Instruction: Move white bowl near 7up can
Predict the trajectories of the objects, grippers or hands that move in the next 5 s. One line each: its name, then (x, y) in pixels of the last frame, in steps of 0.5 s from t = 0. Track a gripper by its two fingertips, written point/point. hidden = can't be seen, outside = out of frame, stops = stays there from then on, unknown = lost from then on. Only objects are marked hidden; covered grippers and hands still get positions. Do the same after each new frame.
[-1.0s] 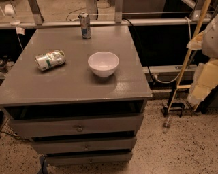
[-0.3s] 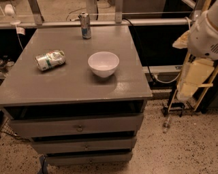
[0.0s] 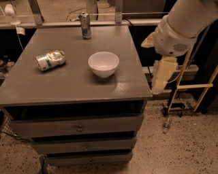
white bowl: (104, 64) (104, 64) (104, 64) (104, 64) (104, 64) (104, 64) (104, 64) (104, 64) (104, 64) (99, 59) (88, 52)
robot gripper: (141, 46)/(156, 93) (115, 46)/(134, 89) (106, 48)/(127, 88) (101, 51)/(124, 88) (97, 55)/(120, 89) (95, 58)/(117, 90) (98, 59)/(119, 91) (102, 64)/(113, 83) (106, 69)/(108, 75) (102, 62)/(104, 68) (93, 57)/(94, 63)

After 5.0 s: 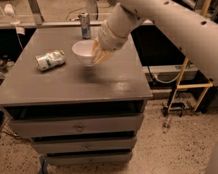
white bowl: (88, 52) (75, 54) (67, 58) (64, 60) (67, 59) (70, 59) stops
robot gripper: (93, 57)/(94, 63) (80, 59)/(82, 66) (72, 63)/(75, 69) (69, 64)/(71, 70) (72, 64)/(74, 70) (74, 63)/(76, 69) (74, 64)/(76, 70) (71, 61)/(79, 73) (64, 51)/(88, 83) (67, 47)/(94, 82) (81, 41)/(105, 77)

